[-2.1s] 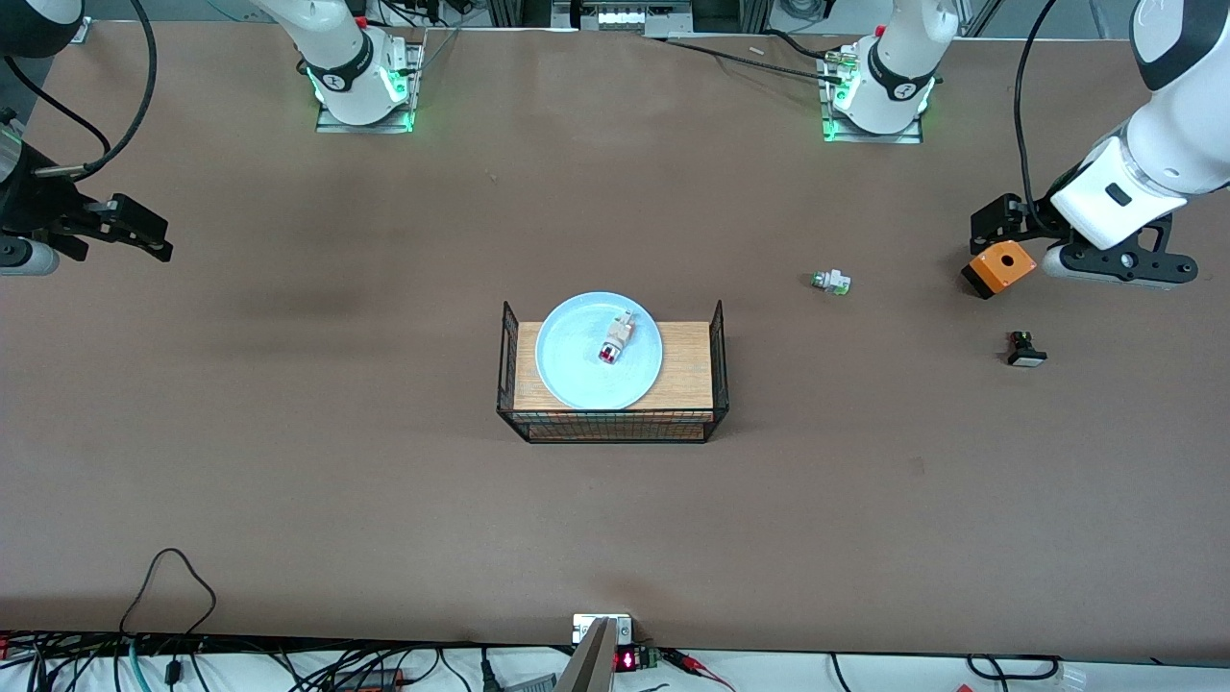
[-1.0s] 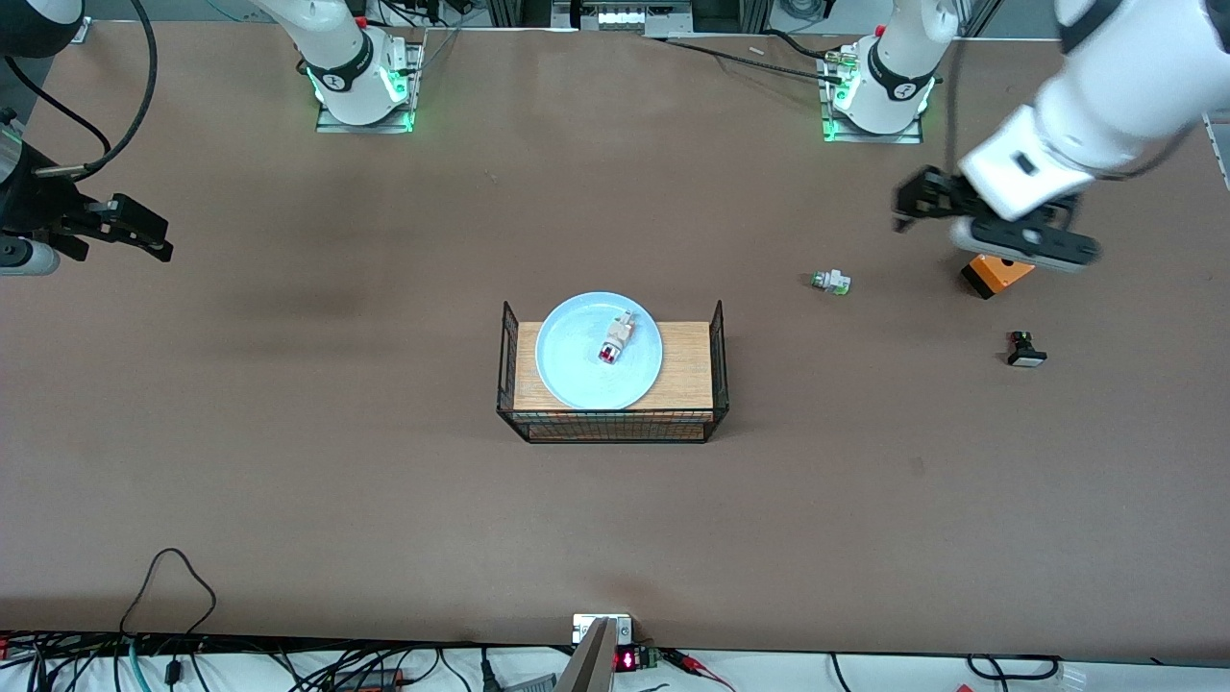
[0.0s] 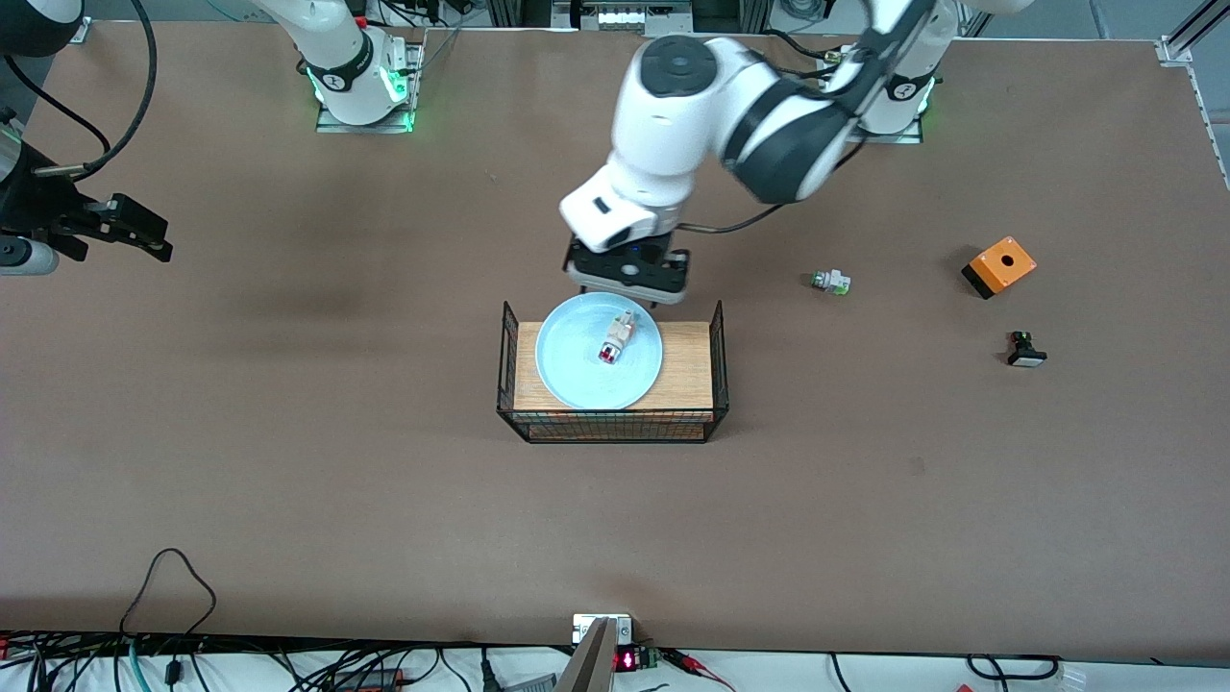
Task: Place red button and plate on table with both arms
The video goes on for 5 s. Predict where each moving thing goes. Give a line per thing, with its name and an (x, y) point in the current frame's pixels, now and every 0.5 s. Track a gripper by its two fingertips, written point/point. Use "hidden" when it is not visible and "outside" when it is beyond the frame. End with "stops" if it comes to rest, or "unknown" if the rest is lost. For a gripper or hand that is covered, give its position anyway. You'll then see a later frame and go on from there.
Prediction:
red button: (617, 336) (617, 336) (617, 336) (620, 333) (673, 300) (852, 331) hidden hidden hidden (930, 379) (930, 379)
robot's left gripper: (584, 289)/(647, 303) (582, 329)/(640, 343) (591, 333)/(638, 346) (610, 330)/(630, 335) (662, 295)/(687, 299) (836, 317)/(861, 322) (947, 338)/(970, 344) (946, 364)/(966, 370) (918, 381)/(936, 387) (917, 371)/(960, 384) (946, 310)/(1015, 319)
robot's right gripper: (87, 254)/(165, 255) (91, 254)/(169, 255) (92, 254)/(169, 255) (91, 254)/(169, 255) (90, 254)/(168, 255) (109, 264)/(185, 264) (267, 257)/(332, 272) (438, 262)/(490, 292) (527, 276)/(566, 315) (537, 296)/(568, 338) (559, 318)/(565, 325)

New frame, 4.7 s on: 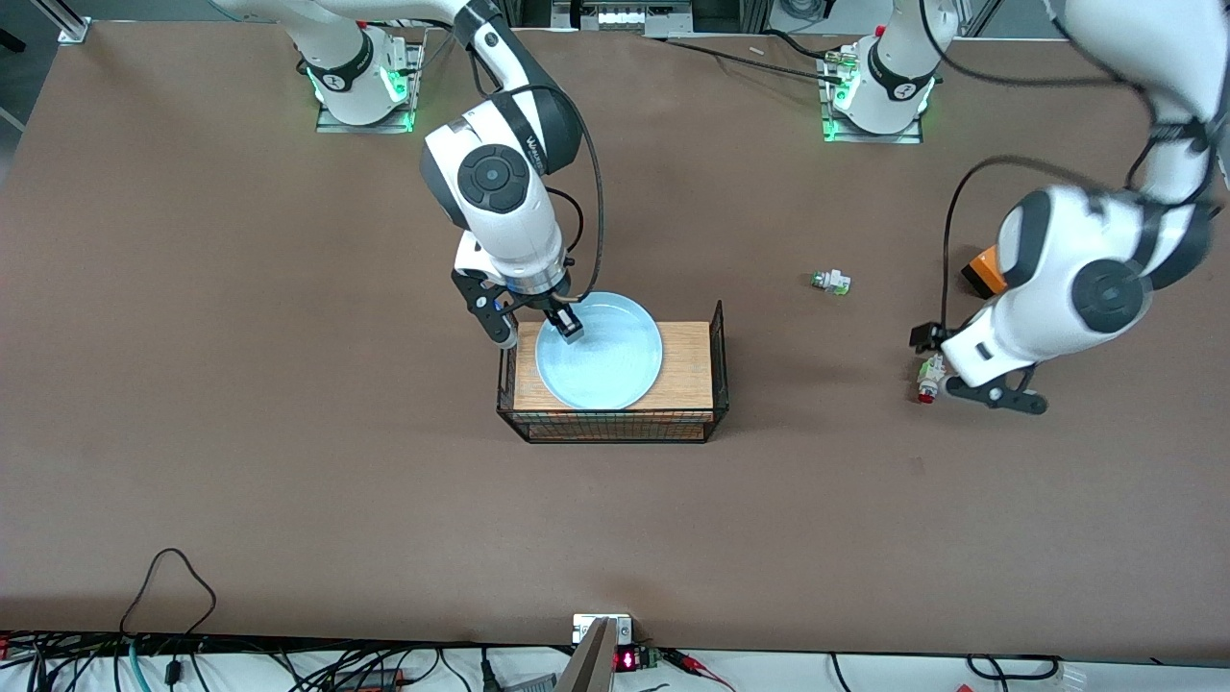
light blue plate: (600, 352) (603, 357) (613, 317) (561, 315) (438, 334) (324, 338) (323, 335) (332, 331) stops
robot's left gripper: (919, 350)/(976, 364) (961, 291)/(1033, 300) (979, 271)/(1053, 278) (978, 271)/(1051, 278) (978, 271)/(1052, 278) (978, 271)/(1051, 278) (978, 271)/(1051, 278) (980, 271)/(1053, 278) (982, 271)/(1056, 277) (970, 255)/(1040, 261) (950, 276)/(1018, 284)
robot's right gripper: (547, 306)/(569, 337) (564, 319)/(566, 321) (572, 290)/(573, 291) (536, 242)/(537, 243) (367, 305)/(369, 305) (245, 325)/(247, 325) (251, 338)/(252, 338) (279, 332)/(280, 332) (265, 334)/(288, 334) (220, 338)/(280, 336) (124, 297)/(196, 295)

